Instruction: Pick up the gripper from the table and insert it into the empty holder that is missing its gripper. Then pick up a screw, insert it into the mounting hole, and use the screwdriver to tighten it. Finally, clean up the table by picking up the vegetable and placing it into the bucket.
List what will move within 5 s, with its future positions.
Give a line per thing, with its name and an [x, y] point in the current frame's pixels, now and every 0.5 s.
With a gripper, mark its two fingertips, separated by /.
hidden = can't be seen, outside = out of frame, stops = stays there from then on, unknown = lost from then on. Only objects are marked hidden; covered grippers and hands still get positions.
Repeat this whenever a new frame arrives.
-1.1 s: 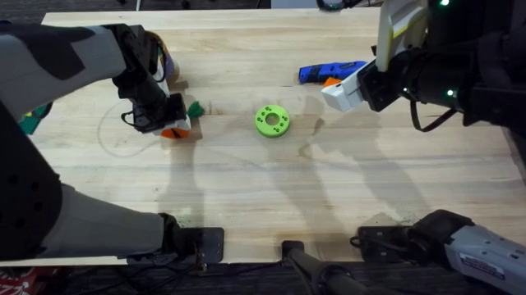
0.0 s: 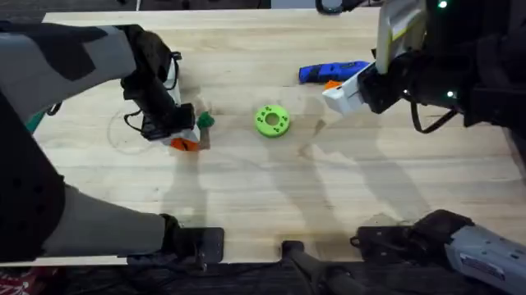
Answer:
green toy vegetable: [200, 126] [198, 134] [198, 135] [198, 135] [175, 105] [146, 68] [125, 40] [140, 48] [147, 50] stops
left gripper: [183, 150]/[190, 150] [170, 146]/[208, 144] [172, 125]/[210, 137] [189, 128]/[206, 138] [168, 99]/[180, 104] [137, 59]/[149, 62] [115, 30]/[127, 31] [128, 47]/[141, 44] [111, 52]/[160, 43] [47, 66]/[113, 54] [12, 82]/[84, 68]

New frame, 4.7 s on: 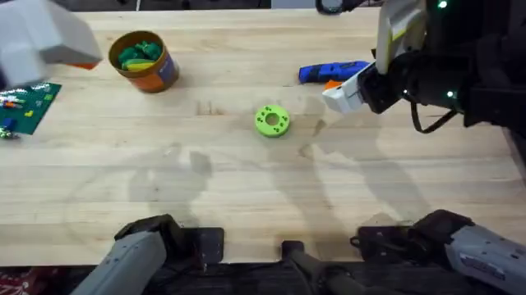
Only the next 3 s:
left gripper: [16, 80]/[90, 69] [10, 83]/[79, 68] [4, 86]/[70, 67] [17, 79]/[88, 65] [47, 78]/[116, 64] [74, 78]/[138, 66] [89, 77]/[150, 68]
right gripper: [330, 79]/[372, 49] [330, 79]/[372, 49] [330, 79]/[372, 49] [340, 81]/[385, 54] [356, 86]/[403, 63] [369, 90]/[416, 72] [376, 92]/[424, 78]

